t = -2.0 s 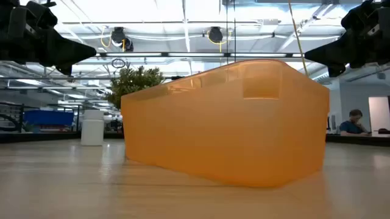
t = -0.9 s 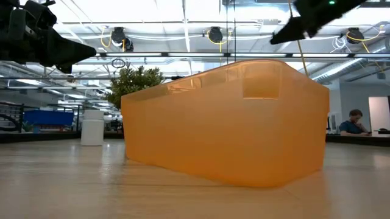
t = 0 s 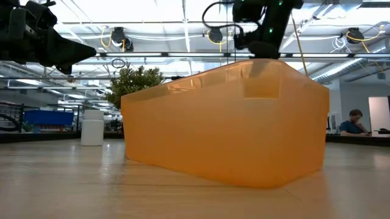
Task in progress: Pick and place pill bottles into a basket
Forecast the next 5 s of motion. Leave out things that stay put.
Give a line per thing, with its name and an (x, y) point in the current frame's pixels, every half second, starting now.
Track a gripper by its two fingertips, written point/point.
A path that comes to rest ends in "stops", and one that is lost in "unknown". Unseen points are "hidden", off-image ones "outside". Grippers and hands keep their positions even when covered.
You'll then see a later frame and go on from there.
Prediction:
white pill bottle: hidden hidden hidden hidden hidden hidden hidden hidden (220, 61) (213, 43) (204, 42)
robot's right gripper: (253, 88)/(256, 88) (251, 97)/(253, 97) (254, 111)/(256, 109) (251, 117)/(253, 115) (249, 120)/(252, 117) (248, 127)/(251, 124) (251, 127)/(253, 124) (248, 125)/(248, 123) (228, 82)/(229, 83) (216, 20)/(214, 26) (207, 33)/(204, 40)

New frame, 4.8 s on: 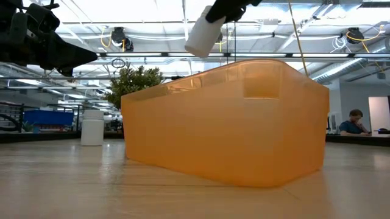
white pill bottle: (205, 32) (203, 57) (202, 89) hidden hidden hidden hidden hidden hidden hidden hidden
robot's left gripper: (98, 56)/(97, 55) (98, 56)/(97, 55) (98, 56)/(97, 55) (98, 56)/(97, 55) (98, 56)/(97, 55) (98, 57)/(97, 56) (97, 57)/(96, 56) (103, 54)/(101, 52) (109, 53)/(106, 48) (109, 51)/(107, 45) (109, 61)/(109, 55)
robot's right gripper: (207, 21)/(205, 27) (203, 45)/(199, 53) (198, 81)/(194, 87) (192, 102)/(189, 106) (197, 111)/(193, 115) (195, 110)/(190, 114) (182, 34)/(183, 45) (215, 2)/(220, 11) (274, 28)/(275, 39) (289, 51)/(289, 62) (289, 52)/(289, 62)

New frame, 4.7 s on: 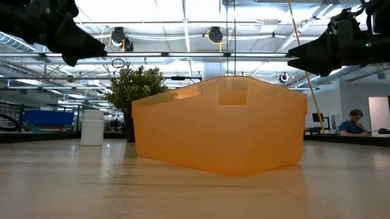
white pill bottle: (93, 128) (93, 128) (93, 128) (93, 128) (93, 128) (93, 128) (93, 128) (100, 125) (107, 123) (135, 75) (154, 44)
robot's left gripper: (108, 54)/(106, 48) (107, 69)/(108, 63) (109, 82)/(109, 78) (102, 99)/(96, 97) (99, 109)/(92, 110) (101, 112)/(94, 112) (99, 121)/(92, 122) (102, 119)/(97, 122) (115, 118)/(111, 118) (139, 66)/(134, 62) (158, 40)/(150, 33)

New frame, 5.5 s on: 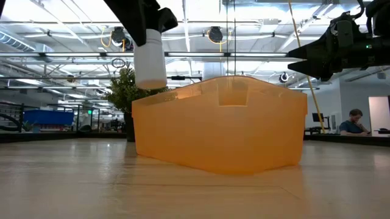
white pill bottle: (150, 60) (151, 73) (152, 87) (152, 97) (150, 113) hidden hidden hidden hidden hidden hidden
orange plastic basket: (219, 125) (219, 125) (218, 125) (218, 125) (210, 125) (200, 125) (193, 125) stops
robot's left gripper: (158, 54)/(147, 46) (164, 62)/(152, 54) (164, 82)/(154, 75) (160, 88)/(150, 81) (157, 114)/(146, 109) (165, 116)/(147, 108) (168, 104)/(147, 90) (159, 25)/outside outside (88, 29)/outside (100, 33)/(68, 3)
robot's right gripper: (289, 56)/(289, 68) (289, 56)/(289, 68) (289, 56)/(289, 68) (289, 56)/(289, 68) (289, 57)/(289, 68) (289, 57)/(289, 69) (289, 57)/(289, 69) (289, 58)/(289, 69) (289, 57)/(289, 68) (289, 49)/(289, 63) (290, 38)/(289, 55)

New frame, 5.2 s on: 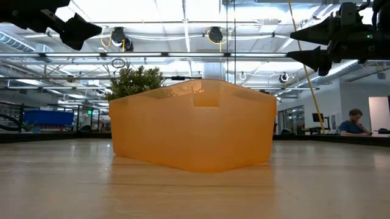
robot's left gripper: (102, 29)/(71, 1) (75, 51)/(47, 22) outside outside outside outside outside outside outside outside outside

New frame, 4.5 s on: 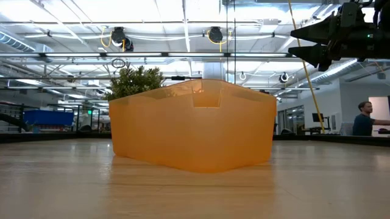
white pill bottle: hidden hidden hidden hidden hidden (47, 51) (130, 55) (159, 58) (162, 69) (168, 73) (185, 74)
orange plastic basket: (193, 125) (193, 125) (193, 125) (193, 125) (193, 125) (193, 125) (193, 125) (193, 125) (186, 125) (175, 125) (175, 125)
robot's left gripper: outside outside outside outside outside (65, 42)/(50, 33) (138, 49)/(128, 42) (160, 48)/(149, 41) (163, 62)/(150, 56) (172, 59)/(160, 53) (182, 86)/(170, 82)

